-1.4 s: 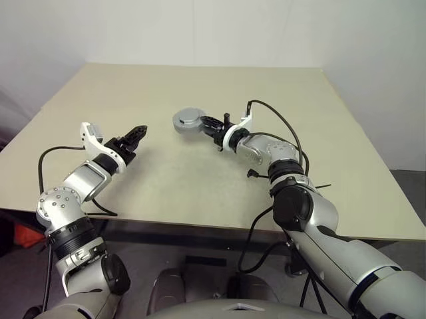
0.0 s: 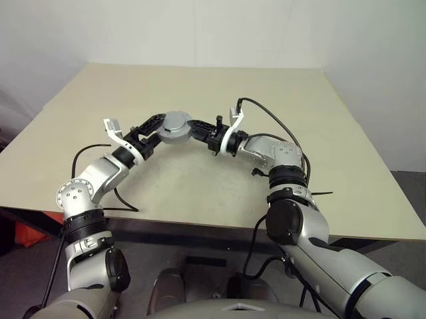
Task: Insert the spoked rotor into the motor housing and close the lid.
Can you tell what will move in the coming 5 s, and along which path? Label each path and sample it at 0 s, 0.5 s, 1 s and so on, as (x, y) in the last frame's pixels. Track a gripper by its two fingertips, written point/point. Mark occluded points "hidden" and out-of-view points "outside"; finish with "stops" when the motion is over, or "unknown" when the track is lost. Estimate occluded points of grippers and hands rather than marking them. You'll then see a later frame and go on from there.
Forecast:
gray round motor housing: (175, 127) (172, 126) (170, 126) (171, 126) (172, 124) (150, 138) (127, 151) (126, 154) (123, 154) (121, 157) (120, 160)
left gripper: (166, 114)/(166, 132) (173, 115)/(171, 133) (175, 116)/(173, 133) (171, 115)/(170, 131) (171, 116)/(170, 131) (147, 130)/(147, 144) (124, 143)/(125, 158) (123, 146)/(125, 160) (121, 146)/(123, 161) (120, 148)/(122, 163) (117, 151)/(120, 167)
right gripper: (186, 122)/(187, 132) (185, 120)/(186, 131) (183, 120)/(184, 131) (183, 120)/(184, 130) (184, 117)/(186, 130) (190, 115)/(194, 129) (195, 112)/(202, 129) (196, 113)/(203, 129) stops

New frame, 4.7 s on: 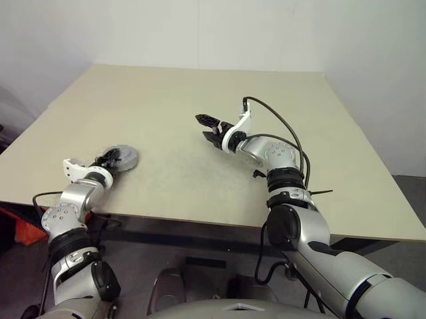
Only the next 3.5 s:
gray round motor housing: (120, 158) (120, 161) stops
left gripper: (119, 149)/(122, 163) (115, 153)/(119, 169) (118, 171)/(118, 189) (141, 166)/(148, 181) (165, 157)/(180, 168) (170, 154)/(188, 163) (169, 152)/(187, 159) (167, 149)/(185, 155)
right gripper: (195, 116)/(202, 132) (196, 117)/(203, 133) (195, 120)/(202, 136) (214, 128)/(214, 142) (237, 138)/(229, 149) (240, 145)/(230, 157) (237, 145)/(227, 159) (242, 142)/(231, 158)

